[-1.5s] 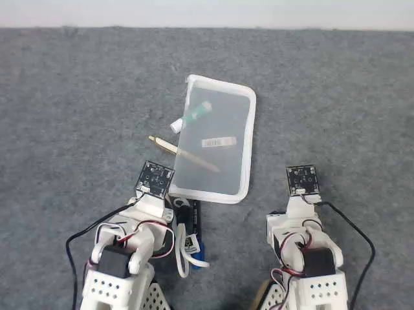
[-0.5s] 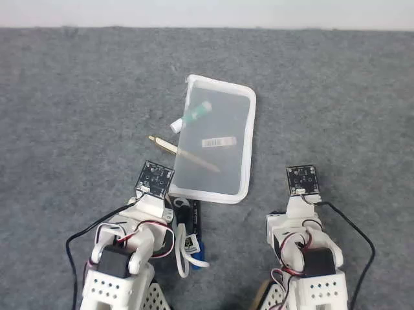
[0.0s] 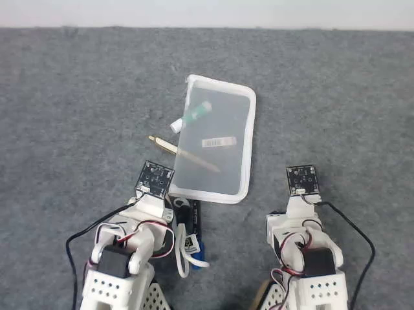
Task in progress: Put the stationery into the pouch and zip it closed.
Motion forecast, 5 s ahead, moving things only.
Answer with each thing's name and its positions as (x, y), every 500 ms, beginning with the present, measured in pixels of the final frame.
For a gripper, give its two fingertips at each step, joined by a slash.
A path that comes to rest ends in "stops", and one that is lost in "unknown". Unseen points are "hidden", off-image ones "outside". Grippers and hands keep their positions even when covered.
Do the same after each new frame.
left gripper: (163, 187)/(167, 189) (163, 187)/(167, 189) (163, 187)/(167, 189) (155, 185)/(159, 187) (144, 182)/(150, 183) (133, 180)/(140, 180) (120, 179)/(128, 178) (106, 178)/(116, 176) (95, 177)/(108, 174) (89, 178)/(116, 171) (85, 178)/(121, 169)
right gripper: (289, 195)/(294, 194) (289, 195)/(294, 194) (289, 195)/(294, 194) (289, 195)/(294, 194) (289, 195)/(294, 194) (285, 195)/(291, 194) (268, 192)/(277, 189) (252, 190)/(262, 185) (231, 194)/(245, 186) (197, 218)/(214, 207) (180, 230)/(197, 218)

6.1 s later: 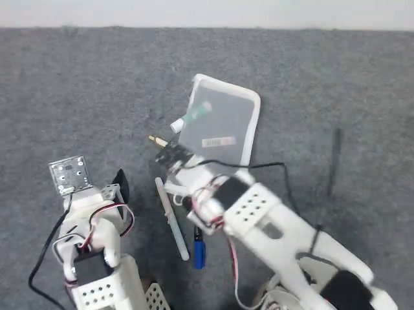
translucent white mesh zipper pouch: (217, 138) (224, 132) (227, 133) (228, 133) (228, 133) (228, 133) (227, 132) (228, 131) (231, 130) (235, 129) (234, 133)
left gripper: (85, 178)/(121, 169) (85, 178)/(121, 169) (85, 178)/(121, 169) (85, 178)/(121, 169) (85, 178)/(121, 169) (85, 178)/(121, 169) (85, 178)/(121, 169) (86, 178)/(124, 169) (101, 174)/(144, 170) (137, 167)/(185, 175) (158, 161)/(205, 176)
right gripper: (199, 214)/(204, 210) (235, 196)/(239, 192) (231, 205)/(236, 201) (222, 214)/(233, 205) (217, 219)/(233, 205) (215, 221)/(230, 208) (218, 219)/(227, 211) (219, 212)/(224, 208) (219, 201)/(224, 197) (221, 186)/(226, 182) (218, 187)/(223, 183)

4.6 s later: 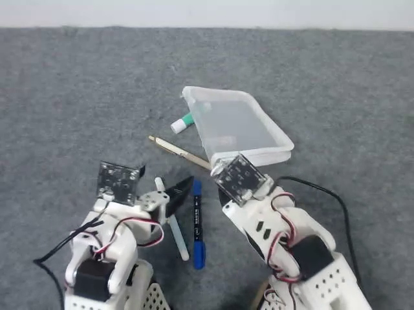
translucent white mesh zipper pouch: (235, 129) (234, 134) (233, 136) (232, 136) (228, 136) (223, 138) (216, 140) (200, 132) (188, 131) (177, 127) (175, 128)
left gripper: (144, 166)/(193, 176) (161, 160)/(208, 176) (171, 161)/(215, 181) (167, 160)/(212, 177) (160, 158)/(198, 169) (160, 158)/(179, 163) (159, 158)/(164, 160) (142, 155)/(147, 157) (131, 154)/(136, 154) (123, 152)/(127, 152) (115, 154)/(133, 153)
right gripper: (221, 183)/(226, 180) (217, 188)/(222, 184) (216, 192)/(221, 188) (215, 196)/(220, 192) (214, 197)/(219, 193) (214, 197)/(219, 193) (219, 194)/(224, 191) (227, 187)/(232, 183) (239, 179)/(245, 176) (254, 170)/(259, 168) (257, 166)/(263, 164)

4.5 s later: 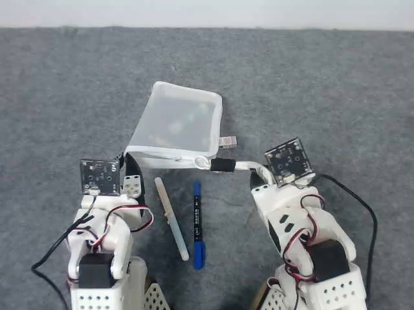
translucent white mesh zipper pouch: (177, 127) (175, 128) (172, 128) (172, 129) (169, 132) (167, 134) (151, 134) (136, 134) (124, 135) (120, 137) (120, 137)
green and white glue stick: (189, 119) (188, 121) (188, 123) (187, 125) stops
left gripper: (123, 152)/(127, 152) (115, 154)/(133, 153) (108, 156)/(138, 153) (113, 153)/(140, 152) (118, 151)/(140, 152) (122, 152)/(133, 152) (109, 152)/(118, 152) (97, 152)/(104, 151) (86, 153)/(92, 152) (82, 155)/(88, 153) (82, 155)/(88, 153)
right gripper: (254, 170)/(259, 168) (257, 166)/(263, 164) (261, 162)/(267, 160) (251, 167)/(260, 161) (246, 170)/(261, 158) (249, 162)/(283, 149) (244, 160)/(276, 150) (239, 158)/(269, 152) (230, 149)/(259, 149) (219, 136)/(246, 145) (217, 134)/(238, 146)

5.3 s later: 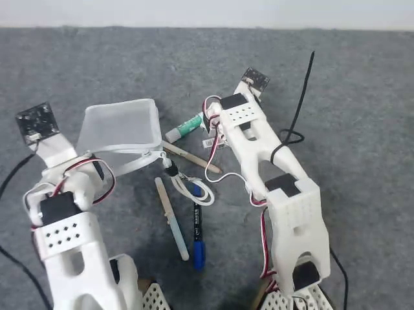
translucent white mesh zipper pouch: (120, 137) (120, 137) (125, 134) (139, 136) (138, 125) (139, 110) stops
eraser with barcode sleeve: (219, 141) (219, 144) (224, 150) (239, 152) (241, 154) (237, 145) hidden (171, 118) (168, 119) (157, 108) (141, 104)
left gripper: (82, 155)/(88, 153) (82, 155)/(88, 153) (89, 148)/(95, 146) (92, 139)/(98, 137) (92, 116)/(98, 114) (92, 105)/(98, 103) stops
right gripper: (217, 134)/(236, 146) (221, 136)/(230, 143) (222, 137)/(235, 143) (236, 139)/(250, 145) (238, 141)/(252, 147) (234, 132)/(248, 138) (193, 129)/(210, 126) (158, 121)/(176, 114) (156, 121)/(177, 116) (146, 107)/(163, 97) (131, 104)/(145, 92)

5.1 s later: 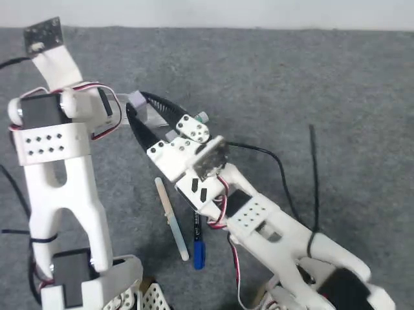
translucent white mesh zipper pouch: (139, 111) (138, 115) (131, 114) (125, 113) (114, 113) (87, 117) stops
eraser with barcode sleeve: (138, 104) (142, 116) hidden hidden hidden hidden hidden hidden hidden hidden hidden
green and white glue stick: (187, 127) (187, 127) (187, 127) (187, 127) (187, 127) (187, 127) (187, 127) (187, 127) (191, 127) (199, 128) (207, 128)
beige and gold pen: hidden (185, 154) (185, 154) (185, 154) (185, 154) (185, 154) (185, 154) (185, 154) (185, 154) (184, 159) (182, 164)
left gripper: (92, 105)/(98, 103) (92, 105)/(98, 103) (86, 107)/(91, 104) (79, 108)/(84, 105) (69, 110)/(74, 107) (43, 116)/(48, 113) stops
right gripper: (127, 103)/(141, 92) (134, 115)/(146, 103) (146, 115)/(162, 103) (157, 116)/(178, 102) (168, 119)/(194, 105) (179, 131)/(211, 125) (179, 126)/(208, 123) (179, 123)/(204, 123) (187, 119)/(199, 122) (193, 120)/(206, 120) (200, 120)/(213, 119)

